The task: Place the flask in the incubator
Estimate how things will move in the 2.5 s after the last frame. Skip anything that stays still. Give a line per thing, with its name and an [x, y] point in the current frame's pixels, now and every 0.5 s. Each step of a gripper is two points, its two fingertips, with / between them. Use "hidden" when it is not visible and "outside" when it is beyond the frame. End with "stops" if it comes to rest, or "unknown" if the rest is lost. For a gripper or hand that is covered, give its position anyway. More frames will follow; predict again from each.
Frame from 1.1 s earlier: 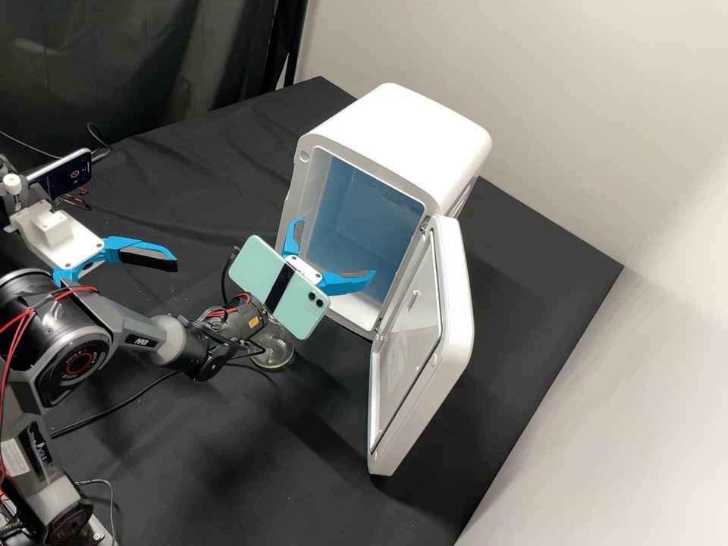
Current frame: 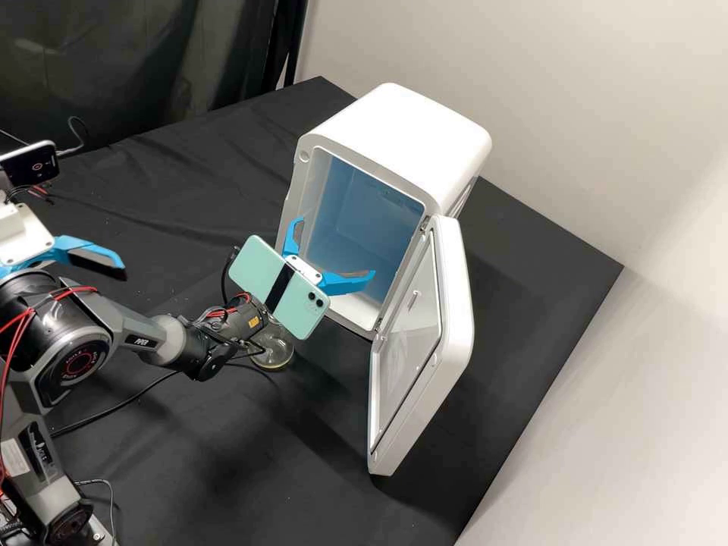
robot's left gripper: outside/[112, 271] [15, 331]/[120, 276] [28, 340]/[125, 285] [63, 314]/[146, 260] [84, 307]/[159, 254] [138, 283]/[193, 229]

